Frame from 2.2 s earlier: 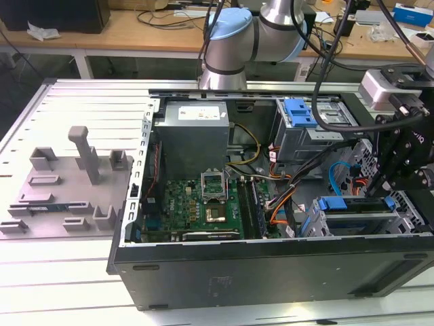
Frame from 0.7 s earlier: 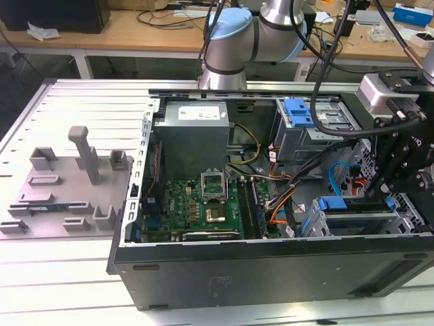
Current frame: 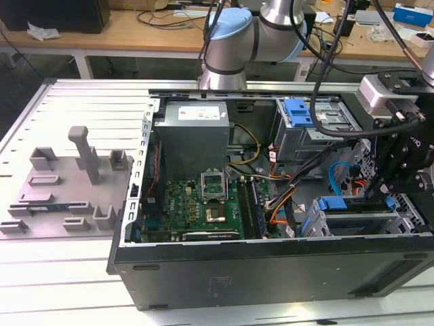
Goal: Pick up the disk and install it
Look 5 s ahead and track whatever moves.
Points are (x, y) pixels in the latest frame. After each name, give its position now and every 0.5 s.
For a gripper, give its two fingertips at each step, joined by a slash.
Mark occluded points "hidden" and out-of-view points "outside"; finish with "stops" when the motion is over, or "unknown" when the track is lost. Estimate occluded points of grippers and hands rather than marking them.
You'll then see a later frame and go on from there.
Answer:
gripper: (375, 193)/(377, 196) (375, 193)/(376, 196) (375, 192)/(377, 195) (376, 192)/(378, 196) (376, 192)/(378, 196) (375, 193)/(377, 197) (374, 195)/(376, 198) (373, 196)/(375, 199) (374, 189)/(380, 200) (379, 181)/(386, 192) (383, 177)/(389, 188)

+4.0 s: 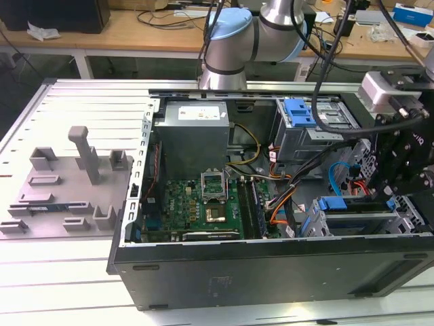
gripper: (374, 189)/(380, 200) (379, 181)/(386, 192) (383, 177)/(389, 188) (383, 177)/(389, 188) (383, 177)/(389, 188) (383, 176)/(389, 187) (378, 170)/(385, 180) (374, 165)/(381, 175) (369, 161)/(376, 170) (364, 163)/(368, 168) (360, 164)/(364, 168)

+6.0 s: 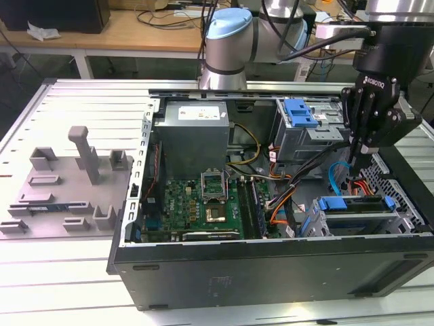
gripper: (356, 163)/(360, 167) (356, 163)/(361, 167) (358, 163)/(362, 167) (356, 166)/(360, 170) (354, 168)/(358, 172) (354, 168)/(358, 172) (353, 169)/(357, 172) (353, 169)/(357, 173) (351, 167)/(358, 176) (348, 164)/(361, 179) (347, 165)/(360, 179)

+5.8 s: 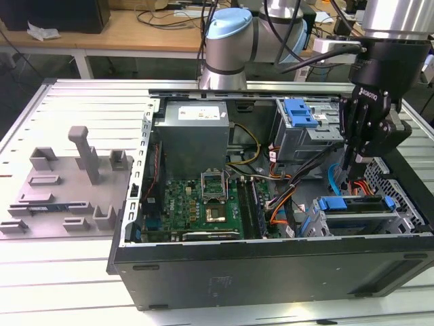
gripper: (350, 170)/(355, 175) (350, 169)/(355, 175) (352, 171)/(353, 173) (352, 171)/(354, 173) (351, 171)/(353, 173) (351, 172)/(353, 174) (356, 175)/(358, 178) (360, 179)/(362, 182) (358, 178)/(360, 181) (360, 182)/(362, 185) (362, 185)/(364, 188)

